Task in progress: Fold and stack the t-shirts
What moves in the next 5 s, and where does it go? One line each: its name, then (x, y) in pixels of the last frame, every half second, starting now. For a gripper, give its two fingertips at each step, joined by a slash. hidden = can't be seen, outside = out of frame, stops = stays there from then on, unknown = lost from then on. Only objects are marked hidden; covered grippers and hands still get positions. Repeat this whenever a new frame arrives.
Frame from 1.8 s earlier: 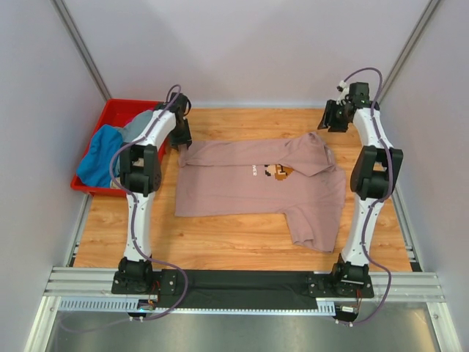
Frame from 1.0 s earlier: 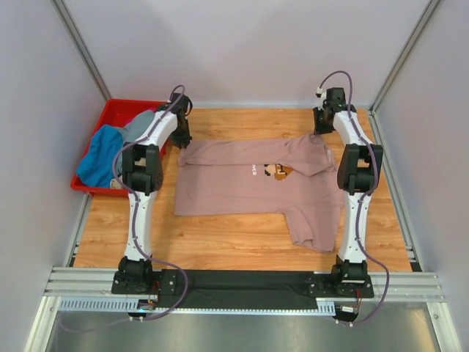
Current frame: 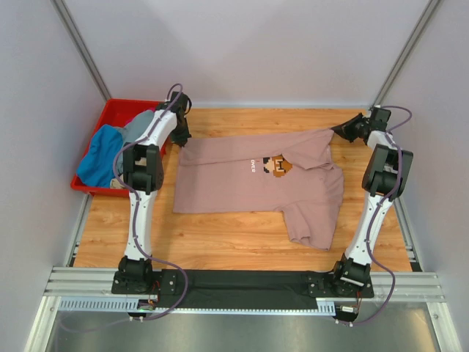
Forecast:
robot's left gripper: (182, 146)/(182, 146) (180, 146)/(186, 145) (179, 138)/(186, 137) (176, 163)/(182, 162) (177, 156)/(184, 154) (180, 163)/(185, 163) (180, 163)/(185, 162) (182, 162)/(182, 162) (180, 159)/(180, 159) stops
robot's right gripper: (333, 128)/(333, 128) (332, 125)/(335, 131) (337, 152)/(342, 157) (339, 172)/(343, 176) (311, 155)/(322, 162) (300, 156)/(311, 164) (304, 161)/(314, 170) (303, 165)/(312, 173) (308, 165)/(308, 165) (306, 162)/(310, 165) (302, 163)/(307, 167)

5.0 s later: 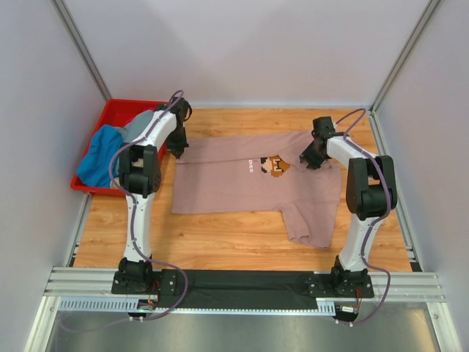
robot's left gripper: (178, 158)/(178, 158) (178, 159)/(178, 159) (177, 159)/(177, 159) (176, 160)/(176, 160) (175, 161)/(176, 161) (173, 154)/(178, 154) (195, 155)/(201, 154) (235, 148)/(241, 146) (218, 144)/(223, 141) stops
robot's right gripper: (303, 162)/(307, 167) (305, 165)/(305, 165) (309, 158)/(309, 158) (311, 160)/(311, 160) (308, 170)/(308, 170) (306, 169)/(306, 169) (305, 174)/(307, 177) (332, 160)/(339, 166) (327, 142)/(334, 147) (328, 144)/(328, 144) (331, 143)/(334, 147)

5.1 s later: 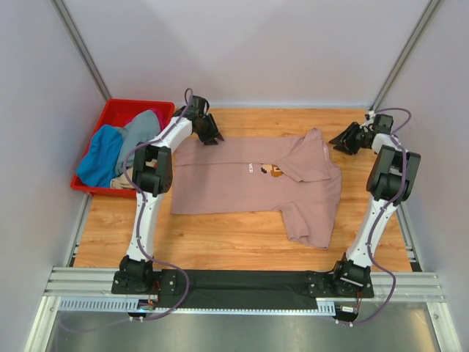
robot's right gripper: (330, 142)/(334, 147) (326, 142)/(329, 146) (328, 147)/(328, 147) (334, 153)/(334, 153) (341, 121)/(348, 126) (318, 128)/(325, 130) (319, 132)/(322, 133) (328, 136)/(328, 136) (327, 129)/(327, 129) (330, 119)/(330, 119) (334, 119)/(333, 122)

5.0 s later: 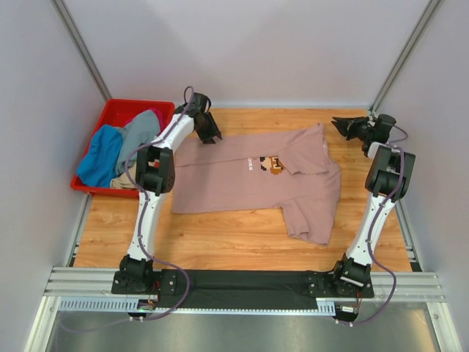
robot's left gripper: (215, 142)/(221, 139) (214, 142)/(221, 137) (257, 151)/(264, 147) (277, 170)/(284, 165) (283, 172)/(291, 167) (287, 172)/(294, 166) (292, 171)/(292, 171) (287, 172)/(287, 172) (284, 171)/(284, 171) (275, 179)/(280, 176) (222, 184)/(233, 181)
robot's right gripper: (334, 118)/(333, 120) (329, 128)/(332, 133) (327, 159)/(332, 163) (327, 169)/(333, 174) (325, 169)/(330, 174) (327, 174)/(327, 174) (326, 175)/(326, 175) (329, 169)/(329, 169) (325, 180)/(325, 180) (320, 175)/(324, 178) (326, 219)/(333, 227)

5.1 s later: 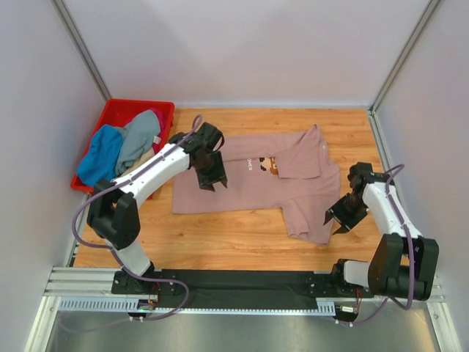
dusty pink t-shirt: (265, 177) (265, 177) (265, 177) (264, 177) (263, 175) (260, 169) (258, 161) (257, 160) stops
robot's left gripper: (215, 190)/(226, 186) (194, 207)/(206, 201) (177, 217)/(186, 210) (176, 216)/(184, 209) (177, 212)/(177, 212) (180, 184)/(180, 184) (179, 172)/(179, 172) (177, 168)/(177, 168) (175, 167)/(175, 167) (176, 166)/(176, 166) (176, 158)/(180, 156)
robot's right gripper: (325, 225)/(333, 233) (323, 238)/(330, 245) (333, 232)/(333, 232) (334, 229)/(334, 229) (333, 219)/(333, 219) (336, 184)/(336, 184) (330, 150)/(330, 150) (321, 141)/(321, 141) (317, 134)/(317, 134) (313, 130)/(313, 130) (312, 128)/(316, 133)

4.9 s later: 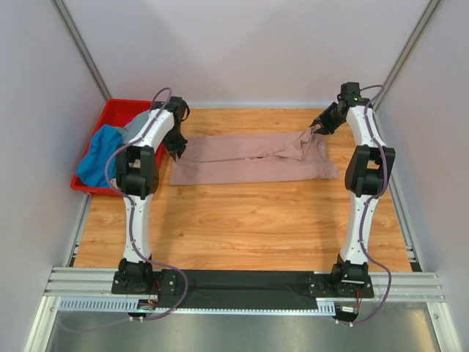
robot's left gripper: (175, 159)/(178, 158) (188, 164)/(192, 162) (182, 177)/(187, 175) (182, 177)/(186, 176) (182, 178)/(186, 177) (184, 168)/(188, 167) (184, 169)/(188, 168) (183, 169)/(188, 168) (183, 175)/(188, 174) (182, 184)/(186, 183) (178, 189)/(183, 189)
robot's right gripper: (312, 128)/(315, 132) (303, 142)/(311, 149) (296, 141)/(302, 148) (279, 118)/(283, 127) (288, 127)/(292, 133) (293, 140)/(300, 147) (291, 144)/(296, 149) (287, 140)/(287, 140) (272, 134)/(276, 138) (307, 161)/(310, 163) (335, 172)/(338, 173)

